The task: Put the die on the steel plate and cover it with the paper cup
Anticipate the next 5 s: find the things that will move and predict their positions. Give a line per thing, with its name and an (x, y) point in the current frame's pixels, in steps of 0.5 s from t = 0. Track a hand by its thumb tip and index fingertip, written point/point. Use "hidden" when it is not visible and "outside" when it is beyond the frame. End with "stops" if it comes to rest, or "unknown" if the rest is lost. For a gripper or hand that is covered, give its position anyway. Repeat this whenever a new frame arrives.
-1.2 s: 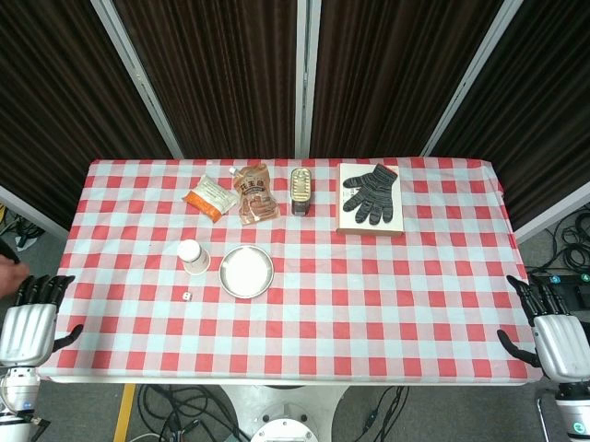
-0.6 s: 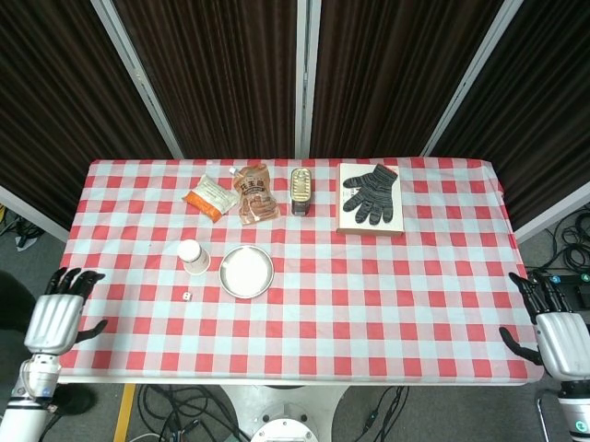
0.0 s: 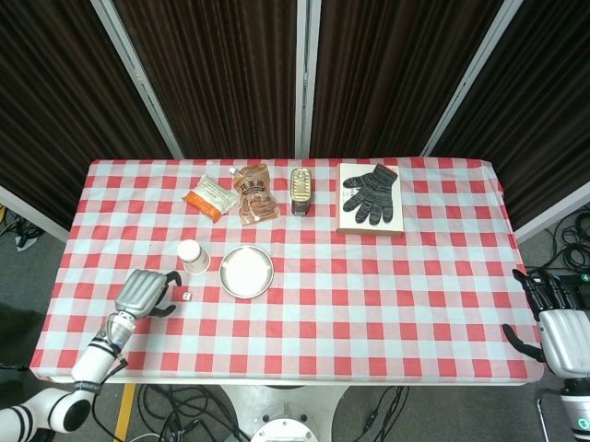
small white die: (187, 296) (187, 296) (195, 298) (217, 291) (233, 281) (239, 279) (240, 279) (240, 279) (240, 279) (240, 279) hidden
white paper cup: (194, 257) (194, 257) (194, 257) (194, 257) (194, 257) (194, 257) (194, 257) (194, 257) (196, 257) (212, 264) (235, 272)
left robot hand: (174, 307)/(180, 284) (184, 305)/(187, 290) (192, 304)/(195, 292) (213, 295)/(217, 283) (229, 288)/(234, 269) (195, 276)/(195, 249) (188, 272)/(185, 239) (192, 270)/(188, 236) (199, 267)/(193, 238) (215, 272)/(211, 246) (236, 281)/(236, 255)

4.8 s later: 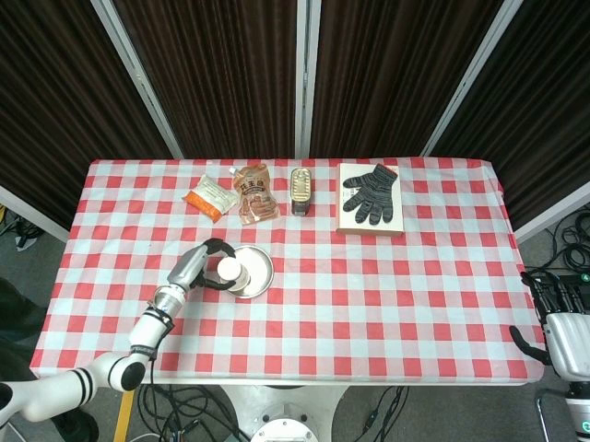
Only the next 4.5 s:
white paper cup: (233, 274) (237, 270) (248, 277) (246, 274) (242, 266) (249, 276) (246, 275) (239, 264) (236, 263) (230, 253)
left robot hand: (234, 283)/(234, 256) (240, 278)/(238, 253) (251, 289)/(252, 263) (250, 286)/(251, 261) (245, 274)/(244, 250) (253, 289)/(254, 263) (250, 288)/(250, 263) (242, 273)/(240, 248) (240, 270)/(238, 246) (233, 261)/(231, 237)

